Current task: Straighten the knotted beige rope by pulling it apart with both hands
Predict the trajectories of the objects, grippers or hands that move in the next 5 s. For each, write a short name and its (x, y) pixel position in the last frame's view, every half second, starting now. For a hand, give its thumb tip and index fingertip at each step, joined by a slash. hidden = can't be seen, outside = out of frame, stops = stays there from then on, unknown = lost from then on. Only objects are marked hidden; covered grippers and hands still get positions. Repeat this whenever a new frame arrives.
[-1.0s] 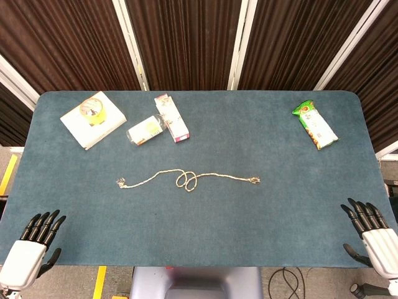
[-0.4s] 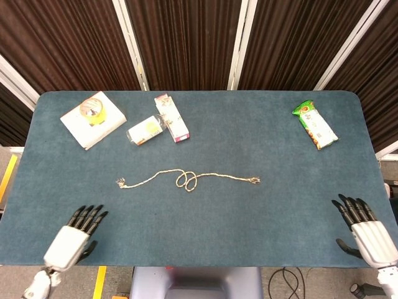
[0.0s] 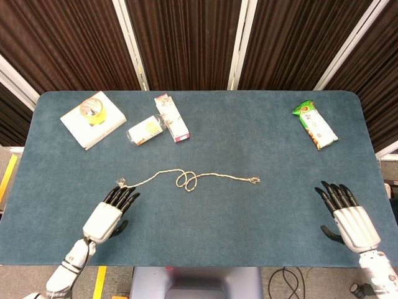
left robot hand: (127, 221)/(139, 194) (133, 199)/(141, 185) (129, 191)/(132, 184) (124, 188)/(126, 183) (123, 188)/(125, 184) (122, 188)/(124, 183) (119, 188)/(122, 184) (114, 185)/(116, 181) (112, 184)/(114, 181) (110, 184)/(113, 180) (109, 183)/(111, 180)
right robot hand: (322, 227)/(315, 188) (319, 219)/(314, 181) (318, 219)/(312, 183) (321, 221)/(315, 183) (320, 221)/(314, 184) (318, 219)/(311, 183) (287, 201)/(277, 175) (252, 179)/(248, 168) (250, 179)/(246, 171) stops

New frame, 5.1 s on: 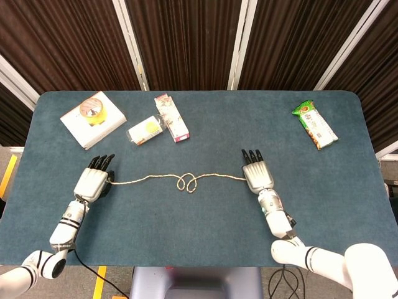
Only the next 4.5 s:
beige rope: (182, 179) (188, 179) (197, 180) (204, 183) (207, 185) (209, 185) stops
left robot hand: (108, 183)/(111, 179) (100, 182)/(102, 178) (92, 183)/(94, 179) (92, 186)/(94, 182) (95, 187)/(97, 184) (98, 188)/(99, 185) (98, 189)/(100, 186) (100, 191)/(104, 178) (93, 192)/(98, 166) (68, 213)/(70, 182)
right robot hand: (249, 179)/(247, 174) (270, 173)/(267, 167) (299, 171)/(297, 166) (312, 176)/(311, 171) (315, 178)/(314, 173) (316, 180)/(315, 175) (318, 181)/(316, 176) (317, 183)/(314, 170) (320, 185)/(315, 160) (338, 207)/(338, 173)

